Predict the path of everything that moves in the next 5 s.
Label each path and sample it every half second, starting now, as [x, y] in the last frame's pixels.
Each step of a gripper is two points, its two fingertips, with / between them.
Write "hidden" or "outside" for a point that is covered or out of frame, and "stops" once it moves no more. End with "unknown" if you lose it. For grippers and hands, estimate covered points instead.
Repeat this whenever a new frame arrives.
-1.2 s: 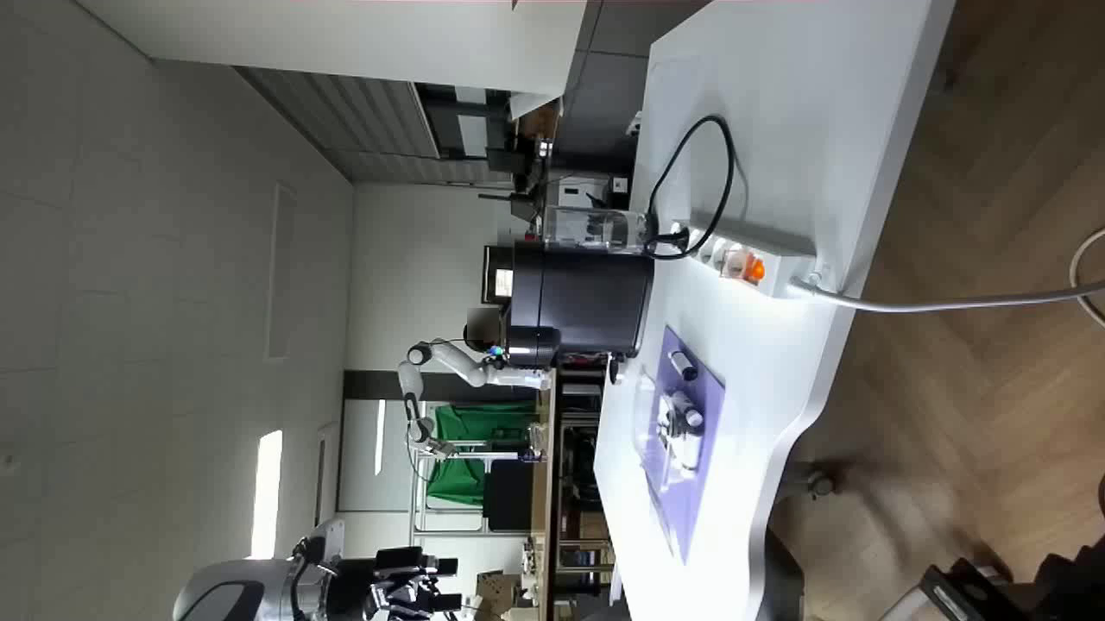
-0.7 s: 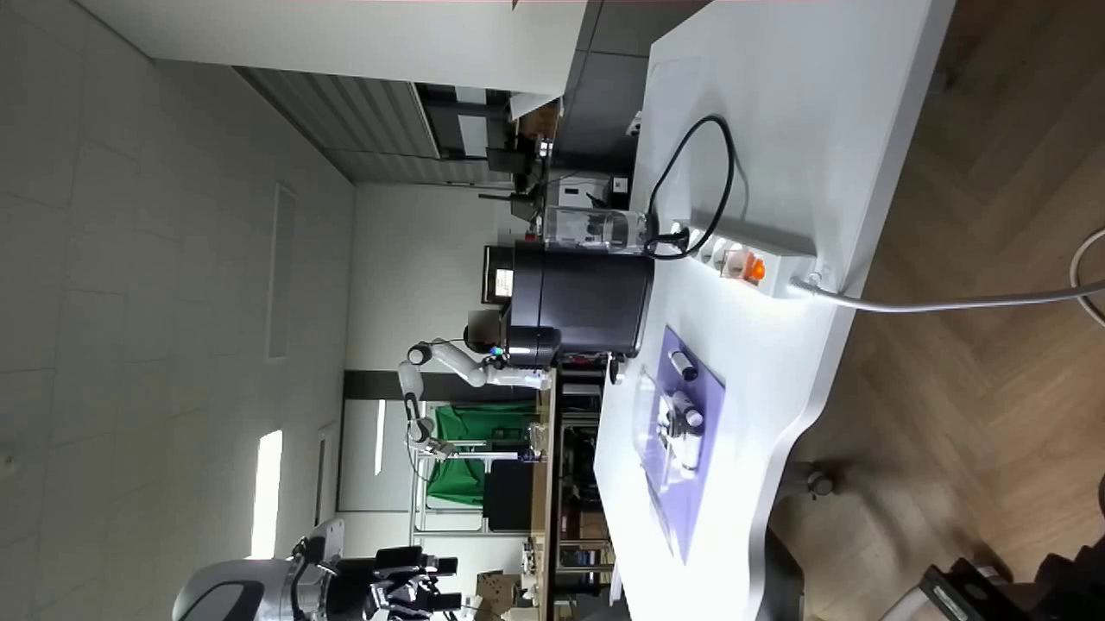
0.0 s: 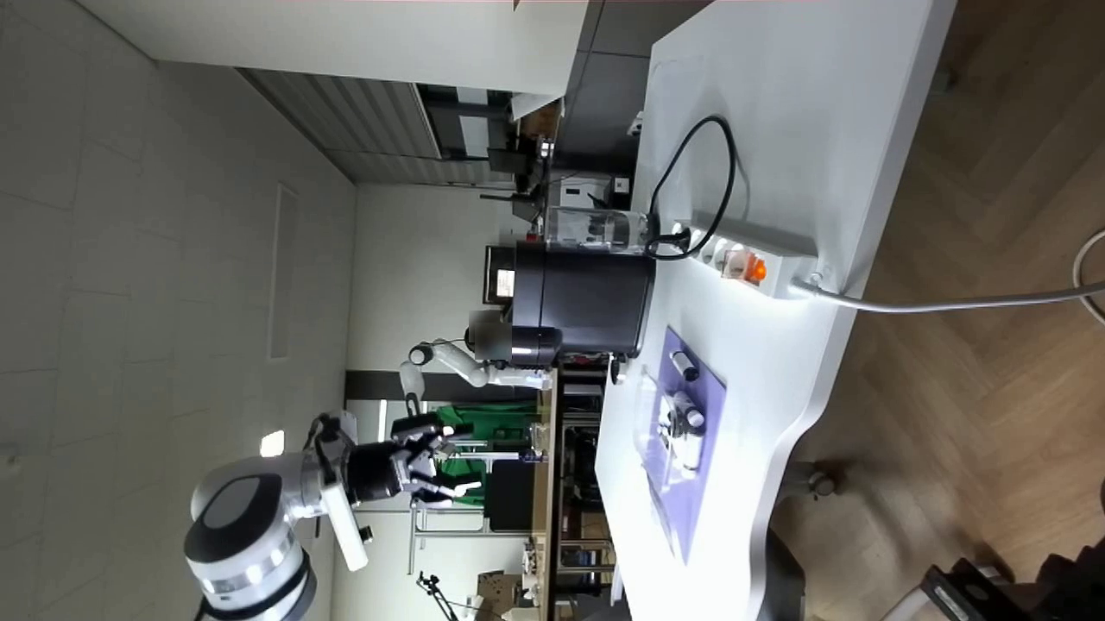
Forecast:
white power strip with orange switch: [742, 259] [742, 259] [742, 259] [742, 259] [741, 260] [731, 269] [726, 277] [735, 274] stops
black power cord with plug: [689, 193] [689, 193] [689, 193] [689, 193] [689, 196] [685, 215] [681, 226] [685, 210] stops
black two-finger robot gripper: [471, 428]/[480, 485] [503, 348]/[508, 423] [520, 321]/[523, 400] [562, 281]/[566, 355] [630, 230]/[627, 298] [674, 257]/[649, 332] [667, 270]/[645, 338] [623, 267]/[618, 325] [625, 282]/[628, 337] [668, 302]/[665, 357] [677, 313]/[669, 368]

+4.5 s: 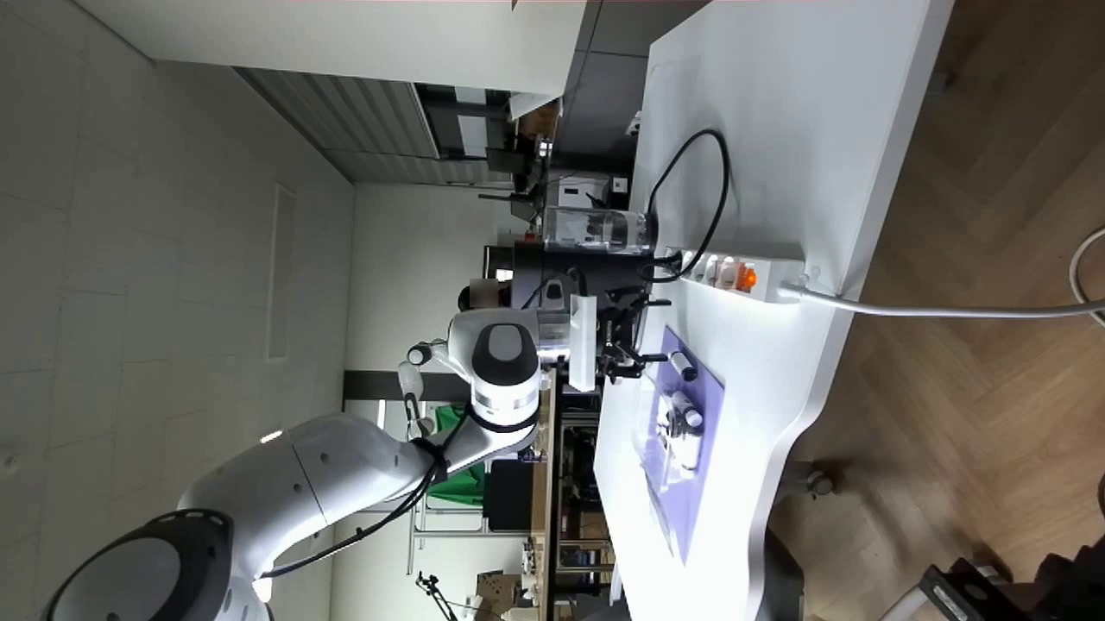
small black and silver cylinder: [682, 364] [682, 364] [682, 364] [687, 353] [688, 344] [690, 338] [691, 336] [691, 334] [657, 343] [606, 377] [626, 425]
black two-finger robot gripper: [670, 304]/[666, 359] [678, 313]/[670, 368] [691, 323]/[680, 369] [687, 329]/[679, 347] [679, 330]/[671, 348] [669, 315]/[656, 352] [685, 309]/[670, 356] [697, 317]/[686, 348] [664, 332]/[656, 351] [612, 367]/[605, 385] [630, 416]/[623, 434]

